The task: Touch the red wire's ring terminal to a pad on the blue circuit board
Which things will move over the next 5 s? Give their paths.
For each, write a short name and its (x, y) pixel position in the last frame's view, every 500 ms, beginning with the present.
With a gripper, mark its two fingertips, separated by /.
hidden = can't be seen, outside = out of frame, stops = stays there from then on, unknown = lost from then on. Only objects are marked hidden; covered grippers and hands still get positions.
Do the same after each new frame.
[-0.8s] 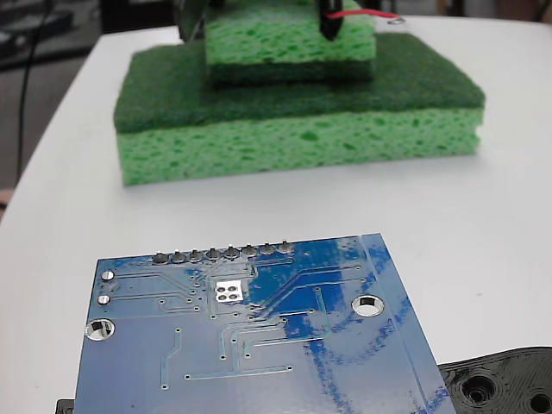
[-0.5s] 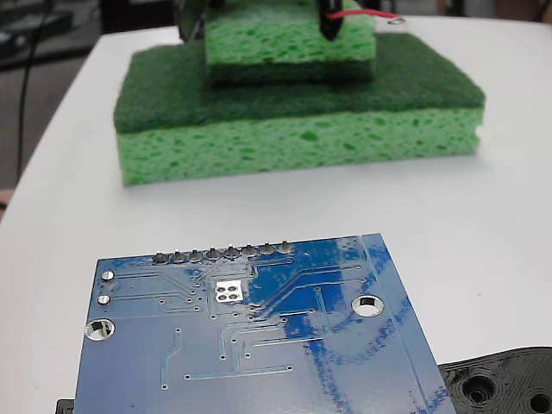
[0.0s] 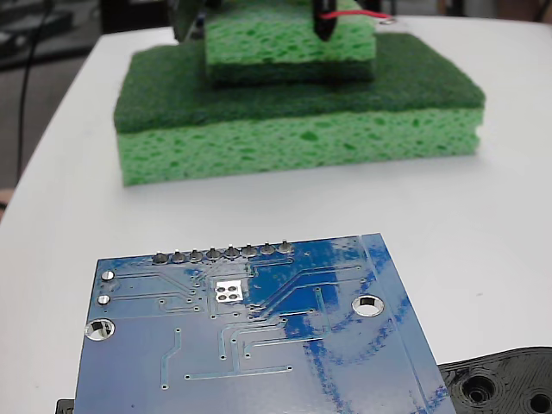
red wire with ring terminal: (358, 13) hidden hidden hidden (264, 122) (242, 191) (235, 216) (230, 215) (228, 190) hidden hidden
black robot gripper: (179, 41)/(324, 39) outside outside outside (34, 86)/(227, 105) (35, 121)/(213, 151) (36, 138)/(208, 173) (31, 137)/(204, 173) (24, 119)/(201, 154) outside (238, 7)/(386, 2)

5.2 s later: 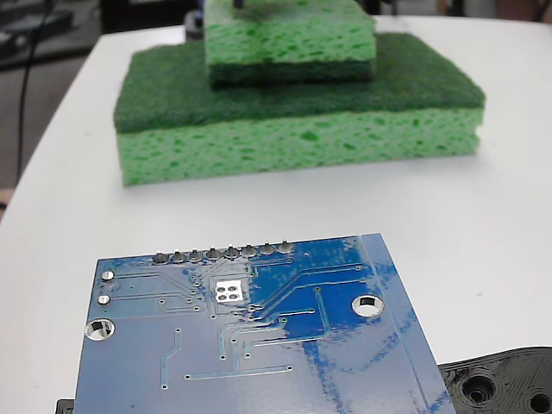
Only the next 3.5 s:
black robot gripper: (238, 7)/(386, 2) (214, 36)/(361, 33) (214, 41)/(360, 39) stops

